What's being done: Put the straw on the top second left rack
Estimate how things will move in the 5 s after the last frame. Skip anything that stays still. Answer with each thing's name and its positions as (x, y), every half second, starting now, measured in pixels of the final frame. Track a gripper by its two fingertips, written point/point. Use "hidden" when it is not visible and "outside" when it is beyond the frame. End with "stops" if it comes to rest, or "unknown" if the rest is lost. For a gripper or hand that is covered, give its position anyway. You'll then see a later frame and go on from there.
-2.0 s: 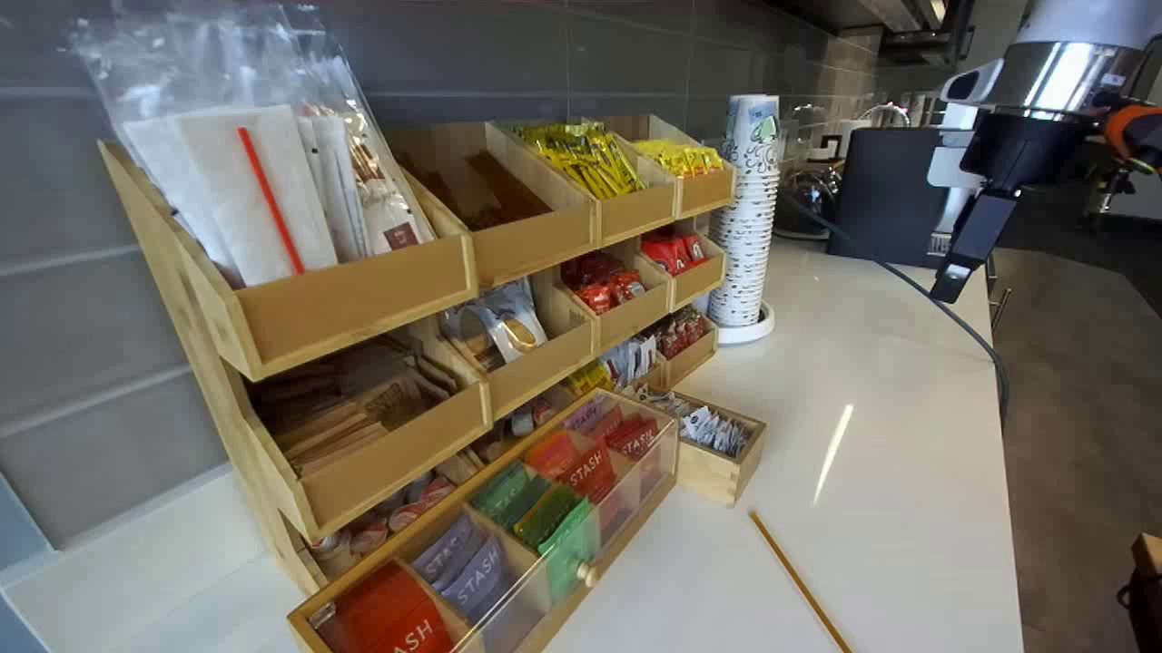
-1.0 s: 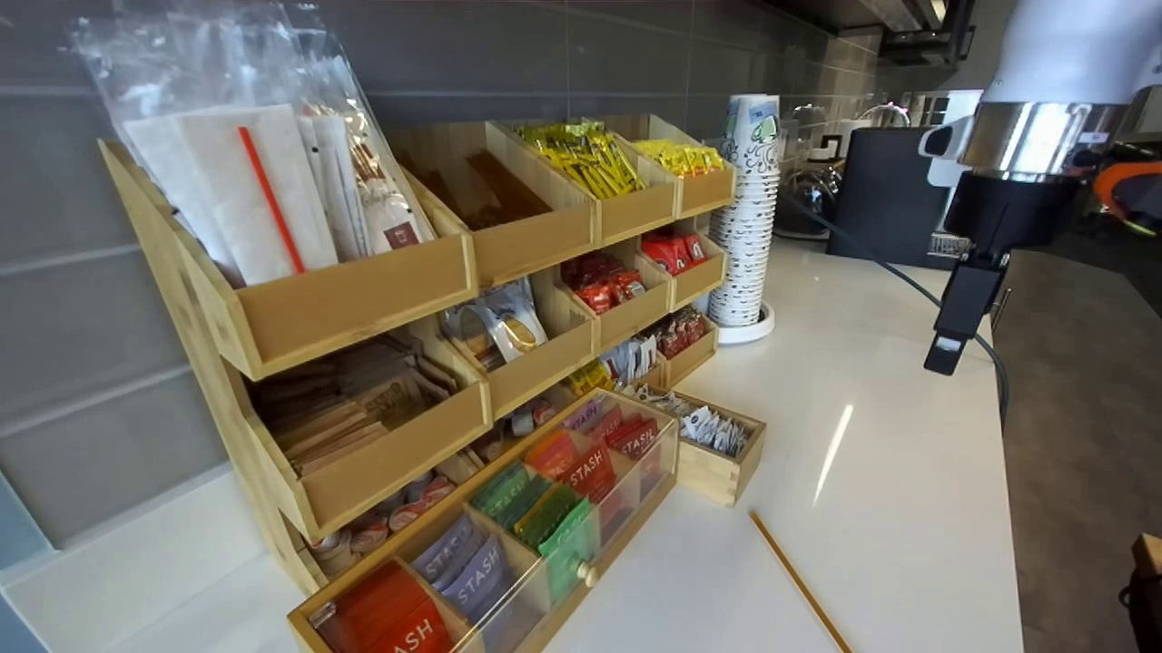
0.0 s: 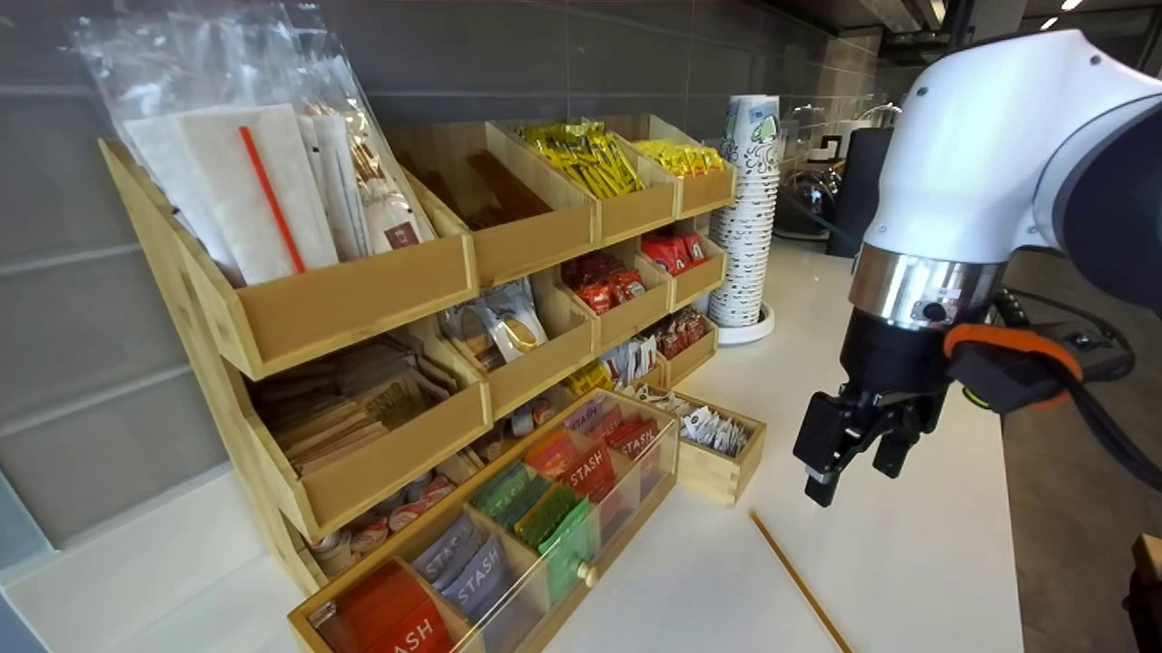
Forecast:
thin golden-brown straw: (802, 584) (802, 584) (802, 584) (802, 584) (802, 584) (817, 585) (832, 585) (844, 550) (848, 444) (848, 414) (783, 333)
gripper: (883, 471)/(820, 496) (843, 494)/(775, 521) (819, 499)/(750, 526) (800, 512)/(740, 532) (770, 517)/(741, 526) (757, 518)/(745, 522) (751, 522)/(749, 522) (781, 485)/(778, 486) (780, 372)/(778, 372) (771, 332)/(768, 331) (730, 269)/(728, 267)

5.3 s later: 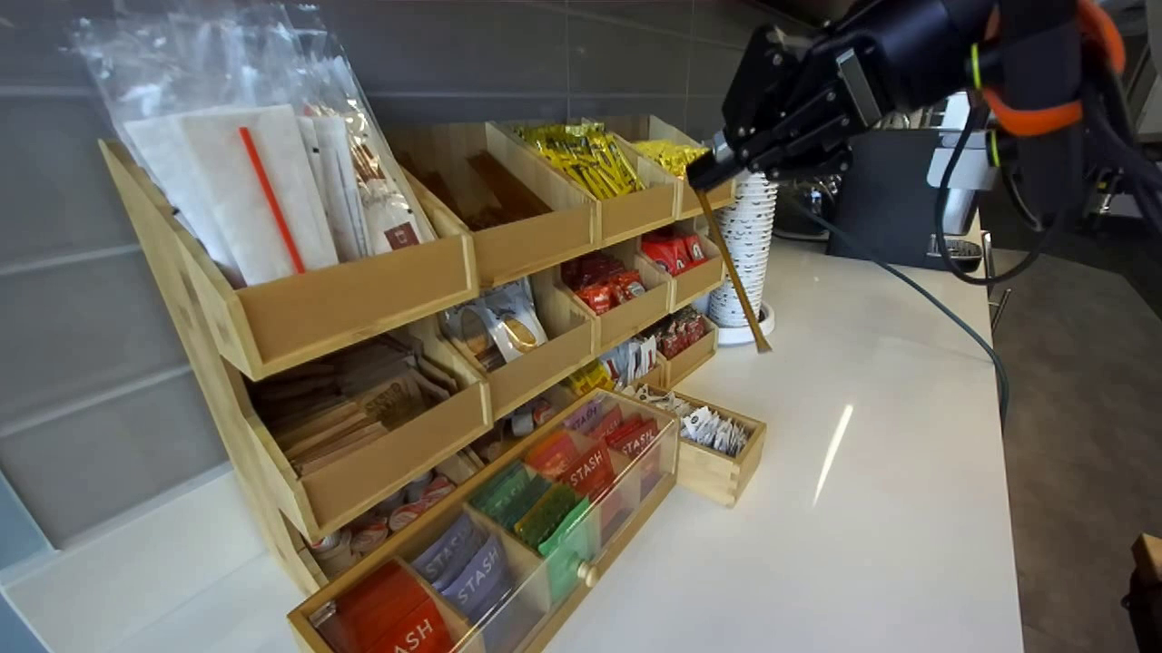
thin golden-brown straw: (732, 268) (676, 182) (652, 151) (612, 125) (573, 100) (538, 91) (516, 111) (500, 124) (491, 132) (488, 142) (482, 179)
gripper: (694, 184)/(692, 182) (656, 76)/(654, 72) (652, 73)/(650, 69) (640, 22)/(638, 19) (598, 20)/(596, 16) (566, 14)/(564, 10) (545, 43)/(543, 39) (532, 54)/(530, 51) (516, 71)/(513, 68) (513, 83)/(511, 81) (509, 92)/(506, 88)

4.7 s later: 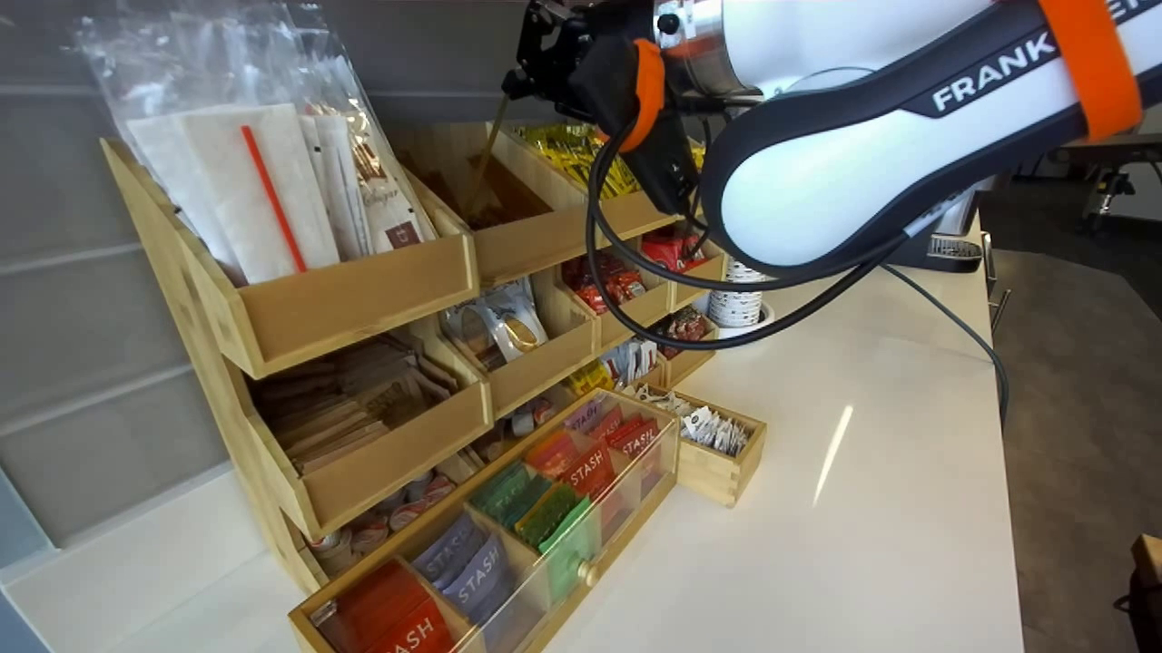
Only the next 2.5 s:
thin golden-brown straw: (487, 147) (479, 203) stops
gripper: (511, 87)/(509, 84) (515, 101)/(498, 82) (538, 125)/(487, 71) (578, 139)/(513, 93) (590, 152)/(529, 122) (580, 178)/(526, 157)

